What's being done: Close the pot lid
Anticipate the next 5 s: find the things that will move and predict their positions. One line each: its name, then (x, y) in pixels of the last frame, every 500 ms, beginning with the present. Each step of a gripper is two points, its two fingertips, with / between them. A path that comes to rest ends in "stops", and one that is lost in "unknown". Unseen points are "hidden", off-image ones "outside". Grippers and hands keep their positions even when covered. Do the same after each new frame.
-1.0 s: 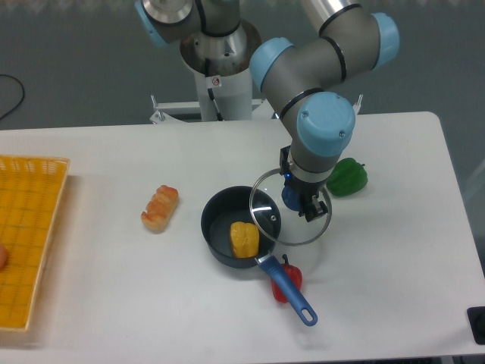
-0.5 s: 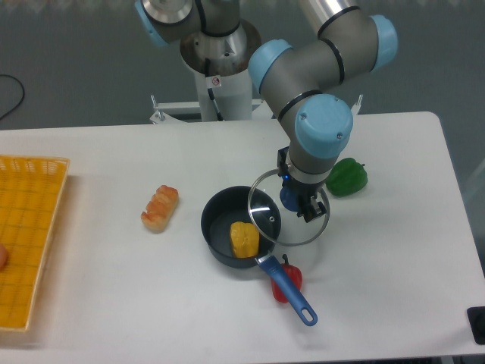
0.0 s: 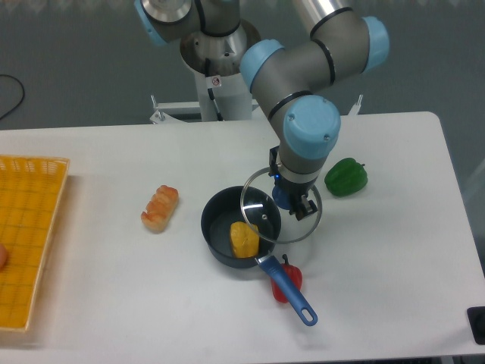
glass pot lid with blue knob: (281, 205) (261, 204) (250, 208) (245, 213) (241, 216) (240, 217) (240, 220) stops
gripper: (294, 210)/(282, 186) (274, 207)/(261, 185) (258, 211)/(245, 189) (255, 214)/(242, 193) (251, 218)/(238, 196) (248, 220)/(236, 198) (248, 222)/(235, 201) (250, 224)/(237, 202) stops

